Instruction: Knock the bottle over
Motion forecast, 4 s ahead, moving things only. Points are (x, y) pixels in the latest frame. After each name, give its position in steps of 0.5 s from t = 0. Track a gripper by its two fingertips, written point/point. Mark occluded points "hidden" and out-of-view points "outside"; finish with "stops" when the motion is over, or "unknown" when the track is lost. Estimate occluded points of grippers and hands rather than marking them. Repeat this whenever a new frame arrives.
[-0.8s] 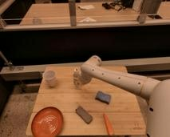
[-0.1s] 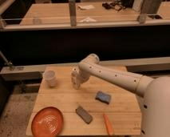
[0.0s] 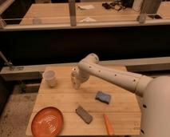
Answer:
small white bottle: (75, 79) (74, 78) (74, 77) (71, 77) (68, 78) (66, 78) stops
robot's right gripper: (78, 84)/(76, 82) (77, 83)/(75, 81) (76, 81)/(74, 80) (75, 81)/(74, 80) (76, 80)/(74, 79) (76, 80)/(75, 79) (74, 79)/(73, 78) stops

